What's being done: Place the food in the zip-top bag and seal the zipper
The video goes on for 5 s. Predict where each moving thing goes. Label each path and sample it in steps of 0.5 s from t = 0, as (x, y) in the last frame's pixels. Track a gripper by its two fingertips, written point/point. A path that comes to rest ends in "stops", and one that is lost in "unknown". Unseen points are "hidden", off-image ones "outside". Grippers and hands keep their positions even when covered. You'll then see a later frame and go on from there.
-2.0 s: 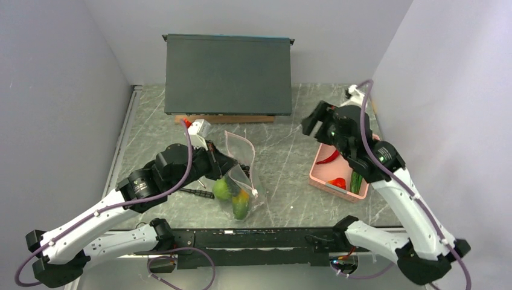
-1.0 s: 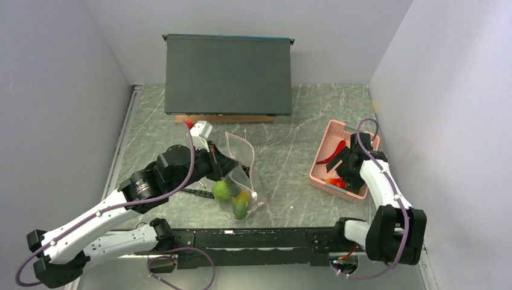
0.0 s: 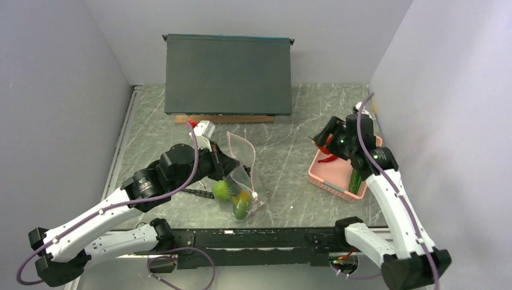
clear zip-top bag: (238, 179) (239, 179) (238, 179) (241, 177) (248, 175) (241, 179) (242, 179) (244, 178) (247, 175) stops
red-orange fruit: (324, 146) (251, 148) (245, 153) (252, 160) (258, 163) (242, 178) (243, 177) (245, 178) (248, 176) (252, 177) (253, 177)
red chili pepper: (334, 155) (334, 155) (334, 155) (334, 155) (334, 155) (334, 155) (334, 155) (334, 155) (334, 155) (333, 153) (316, 137)
round green fruit: (223, 190) (223, 190) (222, 189) (226, 188) (234, 187) (224, 192) (225, 191) (224, 190) (229, 187) (232, 187) (234, 186)
green-orange mango: (240, 205) (241, 204) (240, 204) (243, 204) (250, 204) (243, 207) (242, 206) (242, 205) (245, 204) stops
dark grape bunch: (234, 185) (234, 185) (234, 185) (237, 185) (245, 183) (235, 187) (235, 186) (237, 186) (240, 184) stops
robot's left gripper: (239, 162)/(239, 162) (240, 160)/(240, 160) (239, 161)/(239, 161) (241, 158)/(241, 158) (243, 159)/(243, 159) (243, 158)/(243, 158) (246, 159)/(246, 159) (252, 158)/(252, 158) stops
robot's right gripper: (316, 139)/(331, 147) (244, 155)/(258, 146) (240, 163)/(245, 150) (248, 172)/(256, 160) (245, 164)/(260, 149) (256, 141)/(279, 130) (332, 138)/(354, 149) (339, 147)/(353, 158) (334, 144)/(343, 152) (336, 147)/(342, 152) (341, 121)/(347, 124)

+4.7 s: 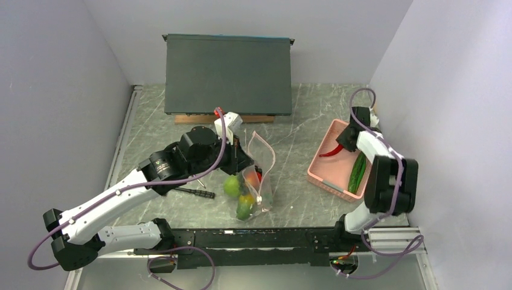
red chili pepper: (335, 150) (299, 125) (269, 125) (255, 149) (255, 152) (256, 159) (257, 167) stops
green cucumber: (356, 173) (356, 173) (356, 173) (356, 173) (356, 173) (356, 173) (356, 173) (356, 173) (352, 171) (344, 163) (319, 144)
robot's left gripper: (253, 161)/(253, 161) (254, 158)/(254, 158) (253, 155)/(253, 155) (250, 151)/(250, 151) (250, 151)/(250, 151) (249, 151)/(249, 151) (248, 154)/(248, 154) (249, 154)/(249, 154) (255, 156)/(255, 156) (253, 155)/(253, 155) (250, 151)/(250, 151)
robot's right gripper: (341, 143)/(345, 146) (308, 109)/(314, 110) (255, 113)/(260, 108) (249, 142)/(254, 138) (249, 147)/(264, 137) (256, 136)/(274, 128) (326, 120)/(344, 129) (344, 152)/(360, 162) (349, 156)/(363, 165) (350, 154)/(353, 155) (325, 113)/(329, 114)

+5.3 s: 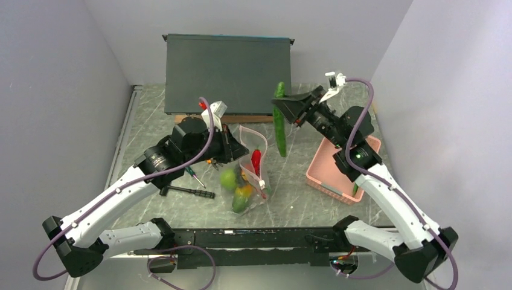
clear zip-top bag: (246, 171) (247, 171) (247, 171) (242, 168) (245, 169) (244, 169) (242, 170) (242, 170) (243, 172) (240, 170) (236, 168)
red-orange fruit: (248, 174) (249, 173) (248, 172) (243, 171) (245, 171) (245, 171) (243, 171) (243, 171) (246, 173) (241, 170) (238, 167)
red chili pepper: (257, 167) (255, 168) (255, 169) (253, 171) (254, 172) (254, 172) (253, 172) (246, 181) (237, 194) (232, 193) (228, 191)
green cucumber: (280, 119) (253, 115) (252, 122) (251, 155) (253, 158) (254, 151) (254, 142) (257, 163) (256, 168) (250, 169) (247, 167)
round green fruit: (230, 179) (231, 181) (232, 180) (225, 175) (229, 178) (229, 179) (226, 179) (227, 173) (229, 175) (224, 174) (220, 171)
green-orange mango: (242, 198) (246, 199) (245, 198) (237, 195) (244, 196) (244, 197) (241, 197) (236, 195) (239, 198) (235, 196) (232, 194)
robot's left gripper: (248, 151)/(248, 151) (244, 149)/(244, 149) (243, 149)/(243, 149) (244, 148)/(244, 148) (243, 147)/(243, 147) (242, 147)/(242, 147) (241, 146)/(241, 146) (244, 145)/(244, 145) (244, 144)/(244, 144) (240, 145)/(240, 145) (236, 144)/(236, 144)
robot's right gripper: (274, 98)/(277, 96) (244, 93)/(247, 91) (245, 101)/(248, 99) (243, 137)/(248, 134) (247, 135)/(258, 131) (242, 130)/(246, 129) (249, 113)/(253, 112) (256, 136)/(259, 135) (249, 148)/(260, 145) (306, 99)/(326, 108) (347, 149)/(358, 155)

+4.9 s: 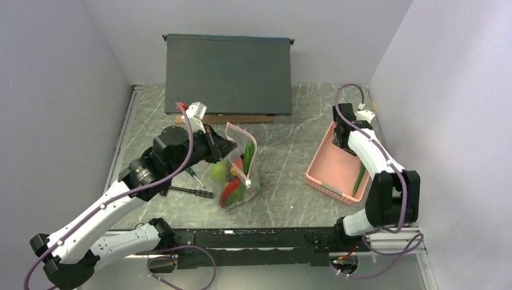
clear zip-top bag: (236, 168) (237, 169) (238, 171) (238, 171) (238, 172) (238, 174) (238, 174) (237, 173) (233, 172) (222, 169) (215, 167)
red-orange fruit: (238, 167) (238, 169) (239, 171) (239, 171) (239, 172) (238, 175) (238, 174) (238, 174) (234, 172) (222, 166) (214, 163)
red chili pepper: (229, 191) (228, 191) (229, 194) (229, 194) (229, 196) (228, 199) (228, 198) (228, 196) (224, 195) (216, 193) (212, 192)
green cucumber: (246, 167) (248, 169) (248, 171) (248, 171) (248, 172) (246, 174) (247, 173) (244, 177) (238, 183) (228, 182) (222, 182)
thin green pepper: (362, 172) (362, 172) (361, 172) (357, 171) (341, 166) (327, 154) (293, 114) (255, 114) (238, 134) (232, 157) (228, 173)
round green fruit: (220, 172) (222, 171) (223, 173) (223, 173) (223, 175) (222, 179) (222, 179) (222, 178) (218, 177) (206, 176) (198, 177)
green-orange mango: (233, 195) (232, 195) (233, 198) (233, 198) (233, 200) (233, 203) (233, 202) (233, 201) (229, 200) (222, 197) (218, 195)
dark grape bunch: (230, 176) (231, 177) (232, 179) (232, 179) (232, 180) (231, 183) (231, 183) (231, 182) (227, 181) (216, 177) (208, 174)
robot's left gripper: (236, 144)/(236, 144) (240, 147)/(240, 147) (239, 147)/(239, 147) (238, 147)/(238, 147) (236, 149)/(236, 149) (236, 151)/(236, 151) (236, 149)/(236, 149) (236, 148)/(236, 148) (234, 145)/(234, 145) (218, 137)/(218, 137) (209, 137)/(209, 137)
robot's right gripper: (344, 146)/(355, 152) (354, 153)/(366, 159) (350, 156)/(364, 164) (346, 150)/(360, 158) (344, 152)/(344, 153) (337, 131)/(338, 131) (297, 81)/(298, 81) (246, 82)/(247, 82) (228, 124)/(231, 122) (228, 135)/(247, 127) (240, 183)/(255, 164)

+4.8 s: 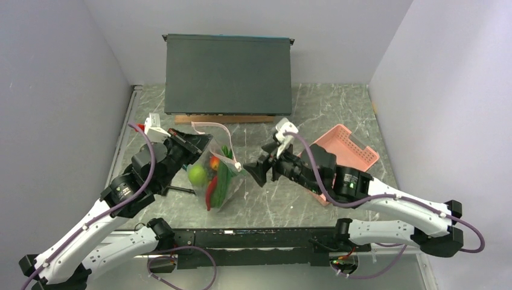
clear zip-top bag: (215, 167) (214, 167) (214, 168) (221, 169) (227, 170) (226, 173) (225, 176) stops
red chili pepper: (211, 191) (213, 193) (216, 194) (225, 191) (233, 188) (234, 192) stops
green cucumber: (222, 182) (223, 183) (225, 183) (231, 181) (237, 178) (237, 181) stops
thin green pepper: (227, 172) (228, 173) (230, 174) (233, 171) (237, 169) (238, 173) (240, 177) stops
round green fruit: (198, 175) (199, 180) (201, 184) (208, 184) (214, 184) (215, 186) stops
green-orange mango: (218, 195) (220, 196) (223, 196) (230, 192) (238, 188) (239, 191) stops
dark grape bunch: (208, 174) (208, 175) (209, 176) (215, 175) (220, 175) (221, 177) (223, 180) stops
robot's left gripper: (210, 135)/(210, 135) (205, 137)/(205, 137) (205, 138)/(205, 138) (206, 143)/(207, 142) (200, 126)/(222, 138) (234, 145)/(244, 169) (235, 158)/(236, 159) (234, 156)/(236, 160) (240, 140)/(246, 153) (244, 143)/(249, 150) (246, 148)/(248, 151)
robot's right gripper: (244, 164)/(261, 147) (225, 181)/(241, 163) (230, 161)/(246, 149) (232, 151)/(232, 151) (236, 148)/(236, 148) (240, 159)/(240, 158) (243, 164)/(243, 157) (241, 153)/(241, 153) (240, 159)/(240, 159) stops

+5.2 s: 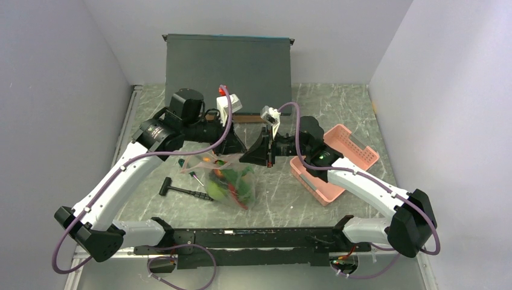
clear zip-top bag: (224, 177) (225, 179) (228, 179) (231, 179) (238, 177) (243, 175) (247, 173) stops
red-orange fruit: (219, 171) (221, 172) (224, 172) (227, 172) (231, 180) (235, 182) (239, 179) (241, 177) (242, 174) (242, 175) (240, 178)
red chili pepper: (236, 195) (237, 196) (239, 197) (242, 198) (249, 195) (254, 193) (259, 194) (260, 196) (259, 199) stops
green cucumber: (238, 184) (239, 185) (241, 185) (243, 185) (247, 182) (252, 180) (256, 179) (258, 179) (258, 181) (257, 184) (256, 186)
thin green pepper: (242, 175) (242, 177) (244, 179) (246, 180) (251, 177) (255, 175) (261, 174) (264, 173) stops
round green fruit: (217, 189) (217, 190) (220, 191) (225, 193) (232, 202) (237, 206) stops
dark grape bunch: (223, 181) (224, 182) (225, 183) (227, 184) (228, 192) (231, 194) (237, 191) stops
robot's left gripper: (246, 150)/(246, 150) (243, 152)/(243, 152) (234, 155)/(234, 155) (234, 157)/(234, 157) (233, 156)/(233, 156) (217, 167)/(217, 167) (208, 168)/(214, 174) (190, 152)/(208, 164) (181, 148)/(201, 161) (192, 154)/(213, 160) (206, 148)/(221, 159)
robot's right gripper: (239, 159)/(239, 159) (242, 158)/(242, 158) (248, 156)/(249, 153) (243, 157)/(243, 154) (254, 149)/(254, 149) (268, 140)/(268, 140) (271, 138)/(271, 138) (269, 157)/(269, 157) (269, 149)/(269, 149) stops

